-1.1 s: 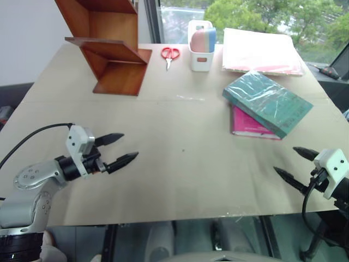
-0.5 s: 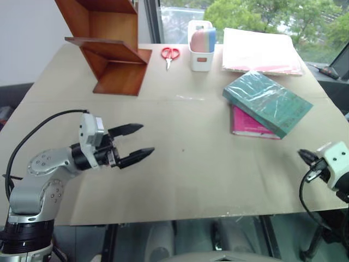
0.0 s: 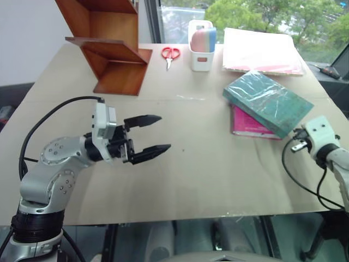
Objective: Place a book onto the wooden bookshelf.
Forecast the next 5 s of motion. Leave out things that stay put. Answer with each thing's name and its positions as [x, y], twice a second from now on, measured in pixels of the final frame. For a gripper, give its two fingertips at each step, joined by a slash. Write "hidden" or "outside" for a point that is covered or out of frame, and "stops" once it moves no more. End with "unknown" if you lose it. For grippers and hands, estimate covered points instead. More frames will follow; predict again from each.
green plastic-wrapped book: [267, 103] [253, 99] [251, 99] [248, 99] [250, 103] [251, 108] [249, 111] [251, 111] [254, 111] stops
left gripper: [162, 118]/[171, 145] [159, 121]/[170, 146] [158, 119]/[172, 141] [161, 119]/[177, 138] [162, 121]/[178, 139] [164, 122]/[179, 139] [168, 121]/[183, 139] [177, 119]/[192, 136] [197, 115]/[210, 126] [224, 117]/[229, 112] [229, 123]/[238, 109]
right gripper: [290, 131]/[293, 124] [260, 127]/[269, 119] [247, 124]/[261, 116] [243, 93]/[249, 86] [245, 98]/[251, 92] [247, 104]/[253, 99] [244, 107]/[251, 101] [244, 109]/[253, 101] [247, 130]/[265, 108] [256, 156]/[282, 134] [255, 153]/[284, 133]

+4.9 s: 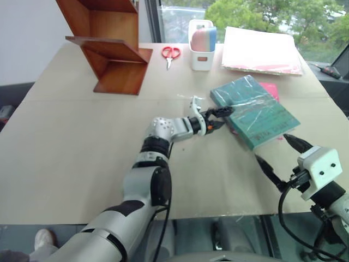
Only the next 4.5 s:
green plastic-wrapped book: [253, 111] [255, 111] [256, 109] [234, 89] [230, 51] [152, 37] [113, 33] [106, 33] stops
left gripper: [226, 122]/[235, 109] [240, 124]/[249, 110] [240, 118]/[243, 112] [219, 100]/[221, 93] [204, 59]/[203, 53] [153, 42]/[150, 34] [124, 37]/[122, 29] [117, 39]/[115, 25] [115, 52]/[115, 33] [173, 79]/[186, 100]
right gripper: [255, 154]/[283, 135] [257, 146]/[287, 127] [256, 143]/[286, 124] [252, 135]/[281, 117] [240, 127]/[265, 109] [225, 120]/[246, 100] [218, 103]/[242, 82] [213, 85]/[241, 60] [215, 93]/[240, 67] [224, 114]/[245, 92]

